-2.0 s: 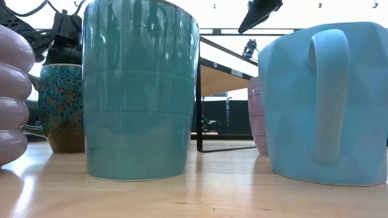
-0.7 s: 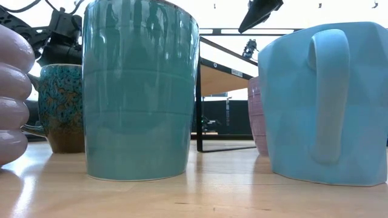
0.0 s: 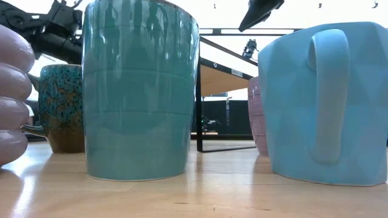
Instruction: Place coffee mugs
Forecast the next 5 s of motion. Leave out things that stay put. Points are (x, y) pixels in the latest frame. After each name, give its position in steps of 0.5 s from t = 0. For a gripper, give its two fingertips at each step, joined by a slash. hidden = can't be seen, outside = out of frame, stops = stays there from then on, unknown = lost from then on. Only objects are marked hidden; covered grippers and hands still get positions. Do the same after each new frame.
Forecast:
robot's left gripper: (130, 78)/(130, 76) (127, 75)/(130, 74) (121, 76)/(126, 76) (116, 73)/(122, 75) (118, 56)/(124, 59) (135, 39)/(135, 36) (106, 49)/(99, 34) (71, 48)/(67, 33) (32, 71)/(31, 59) (31, 81)/(34, 74) (36, 99)/(41, 96)

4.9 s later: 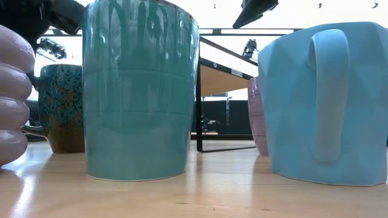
speckled teal and brown mug: (67, 108) (68, 108) (77, 99) (85, 91) hidden hidden hidden hidden hidden hidden hidden
robot's left gripper: (33, 97)/(38, 93) (41, 100)/(44, 99) (55, 97)/(56, 97) (70, 74)/(71, 74) (81, 49)/(82, 47) (99, 38)/(100, 36) (115, 47)/(117, 46) (124, 57)/(125, 56) (123, 60)/(125, 59) (125, 59)/(126, 58) (128, 46)/(131, 44)

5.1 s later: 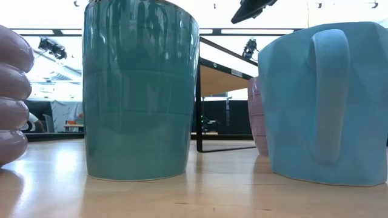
mauve textured mug: (279, 116) (279, 116) (279, 116) (279, 116) (279, 116) (283, 115) hidden hidden hidden (239, 53) (216, 48)
robot's left gripper: (128, 41)/(131, 39) (134, 23)/(134, 18) (127, 23)/(125, 15) (131, 26)/(129, 20) (131, 26)/(129, 20) (130, 26)/(128, 20) (130, 26)/(128, 20) (130, 26)/(128, 20) (131, 25)/(130, 19) (141, 0)/outside outside
robot's right gripper: (236, 18)/(233, 23) (243, 15)/(239, 20) (270, 12)/(260, 19) (301, 51)/(283, 57) (327, 94)/(303, 93) (318, 101)/(310, 100) (342, 86)/(338, 87) (319, 65)/(317, 65) (281, 64)/(280, 63) (247, 46)/(247, 46) (226, 43)/(225, 43)

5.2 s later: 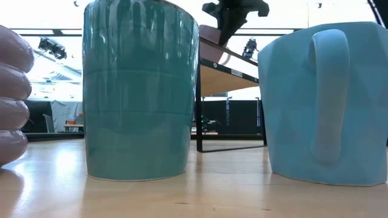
mauve textured mug: (207, 47) (200, 57) (197, 59) (194, 61) stops
robot's left gripper: outside outside outside outside outside outside outside (87, 12)/outside (76, 2)/outside outside outside
robot's right gripper: (222, 45)/(221, 45) (214, 58)/(213, 58) (210, 60)/(209, 60) (210, 61)/(206, 60) (209, 57)/(203, 55) (210, 52)/(205, 50) (222, 32)/(218, 31) (255, 3)/(250, 6) outside (272, 19)/(273, 16) (270, 23)/(271, 18)

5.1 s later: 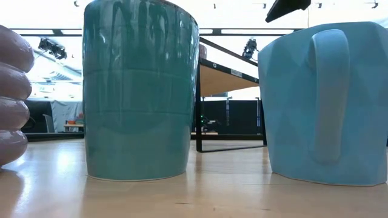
pale pink bubble-ribbed mug: (7, 96) (5, 96) (2, 97) (0, 97) (0, 97) (3, 99) (6, 100) (6, 100) (6, 100) (11, 101) (64, 70)
robot's left gripper: outside outside outside outside outside outside (7, 55)/(19, 48) (21, 57)/(36, 49) (8, 79)/(20, 75) (9, 80)/(9, 80) (63, 46)/(62, 45)
robot's right gripper: (267, 22)/(268, 17) (258, 25)/(259, 21) (257, 26)/(258, 23) (257, 26)/(258, 23) (256, 26)/(257, 23) stops

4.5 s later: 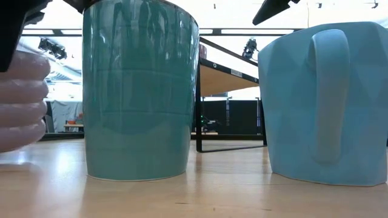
pale pink bubble-ribbed mug: (11, 101) (64, 70) (115, 38) hidden hidden hidden hidden hidden hidden hidden hidden
robot's left gripper: (9, 80)/(9, 80) (63, 46)/(62, 45) (128, 22)/(128, 21) (161, 31)/(161, 30) (164, 38)/(165, 37) (168, 43)/(169, 41) (168, 45)/(171, 41) (168, 47)/(172, 41) (170, 45)/(175, 41) (171, 46)/(177, 41) (171, 47)/(179, 41)

